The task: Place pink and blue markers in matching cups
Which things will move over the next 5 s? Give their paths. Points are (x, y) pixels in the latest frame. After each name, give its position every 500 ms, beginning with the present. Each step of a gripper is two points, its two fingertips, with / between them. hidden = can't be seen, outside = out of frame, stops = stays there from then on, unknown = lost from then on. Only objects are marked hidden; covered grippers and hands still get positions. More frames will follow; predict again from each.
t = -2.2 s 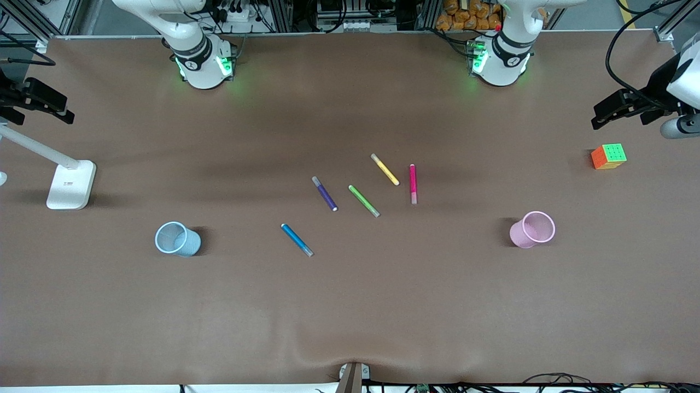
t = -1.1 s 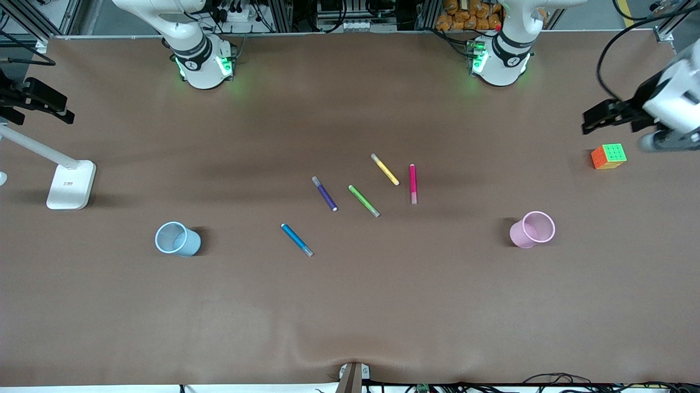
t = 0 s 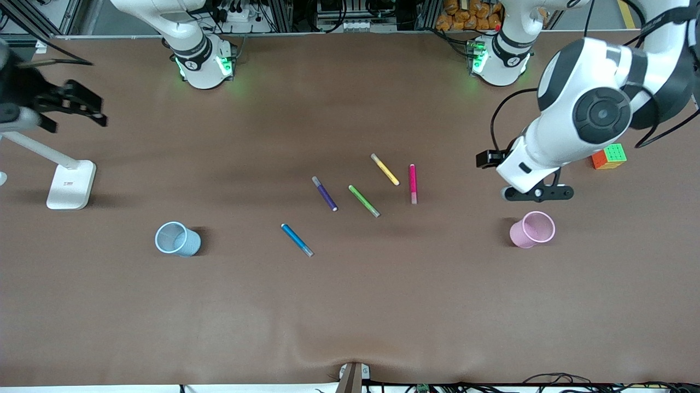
robot's left gripper: (485, 167)/(524, 165) (454, 180)/(489, 177) (423, 188)/(453, 184) (411, 193)/(438, 189) (410, 196)/(436, 192) (411, 196)/(434, 192) (412, 195)/(432, 192) (410, 195)/(426, 193) (408, 194)/(423, 192) (411, 195)/(417, 194) (415, 204)/(420, 203)
robot's right gripper: (58, 128)/(105, 123) (127, 141)/(171, 126) (194, 139)/(231, 118) (218, 163)/(253, 142) (239, 177)/(272, 156) (245, 186)/(276, 162) (266, 202)/(294, 178) (281, 221)/(308, 198) (295, 237)/(319, 215) (292, 254)/(314, 231) (295, 255)/(316, 232)

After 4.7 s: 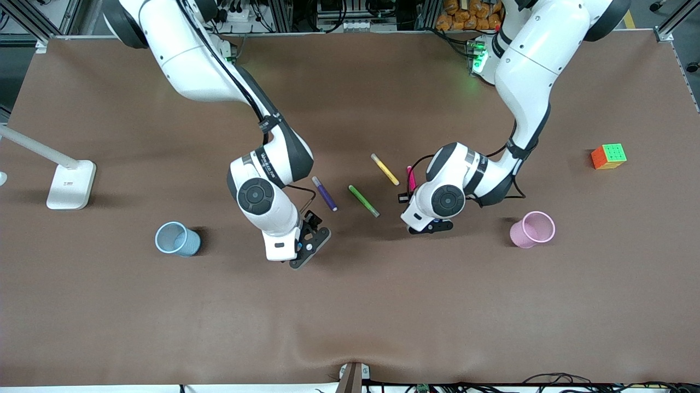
pink marker: (413, 186) (434, 195) (477, 201) (506, 205) (527, 207) (545, 209) (559, 211) (560, 211) (563, 216) (555, 224) hidden
blue marker: hidden hidden hidden hidden hidden hidden hidden hidden hidden (283, 269) (267, 269)
robot's left gripper: (411, 196)/(416, 195) (435, 206)/(441, 205) (478, 213)/(484, 211) (510, 218)/(516, 217) (535, 222)/(541, 220) (553, 221)/(559, 219) (567, 223)/(574, 220) (569, 222)/(574, 218) (572, 227)/(577, 223) (564, 235)/(568, 230) (567, 241)/(571, 235)
robot's right gripper: (293, 255)/(314, 232) (297, 256)/(317, 234) (294, 260)/(314, 238) (295, 260)/(314, 238) (295, 260)/(315, 238) (295, 260)/(315, 238) (300, 257)/(310, 246) (304, 255)/(308, 251) (297, 269)/(301, 265) (287, 281)/(292, 277) (276, 287)/(281, 282)

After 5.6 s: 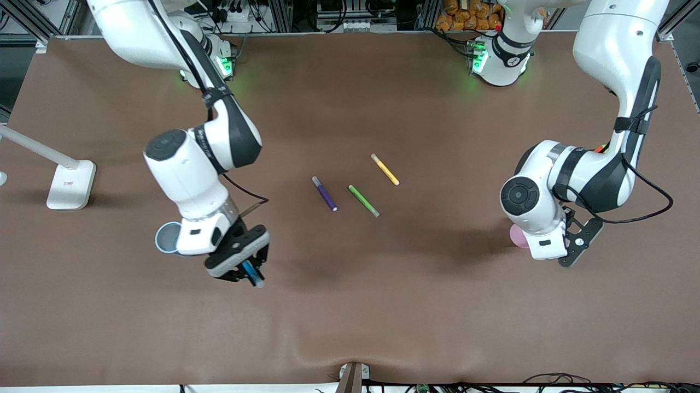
blue marker: (249, 270) (227, 256) (213, 249) (212, 245) (196, 243) (170, 246) (169, 249) (172, 239) stops
robot's left gripper: (559, 241)/(563, 236) (552, 238)/(556, 233) (552, 239)/(556, 232) (549, 253)/(566, 225) (568, 259)/(594, 230) (555, 245)/(589, 220) (541, 234)/(577, 211) (529, 230)/(566, 210) (564, 213)/(604, 195) (584, 196)/(622, 180) (612, 157)/(659, 149)
robot's right gripper: (255, 285)/(261, 280) (229, 267)/(235, 263) (208, 269)/(215, 265) (212, 262)/(219, 258) (202, 254)/(208, 249) (176, 259)/(181, 254) (190, 257)/(194, 251) (185, 246)/(188, 240) (187, 240)/(189, 234) (188, 236)/(190, 230) (183, 233)/(184, 227)

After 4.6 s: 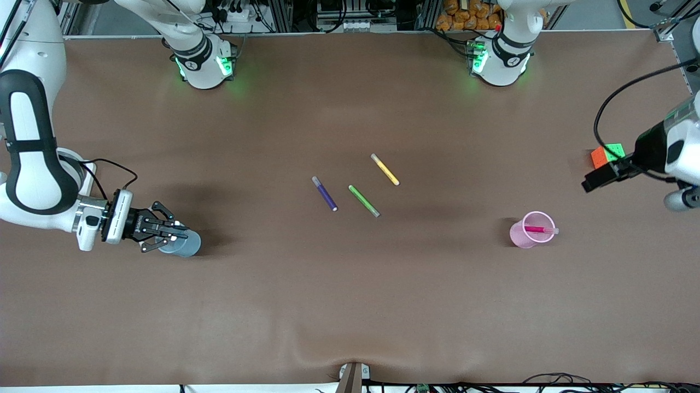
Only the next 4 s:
robot's left gripper: (589, 188)/(629, 174) (614, 151)/(661, 143) (602, 130)/(648, 124) (600, 126)/(646, 120) (603, 126)/(648, 120) (603, 126)/(648, 119) (603, 123)/(649, 117) (604, 122)/(650, 116) (606, 116)/(652, 110)
robot's right gripper: (187, 236)/(189, 230) (183, 234)/(184, 225) (164, 253)/(172, 220) (139, 249)/(153, 212) (103, 222)/(129, 187) (73, 198)/(107, 167) (45, 177)/(88, 154) (38, 151)/(80, 146) (36, 135)/(77, 136)

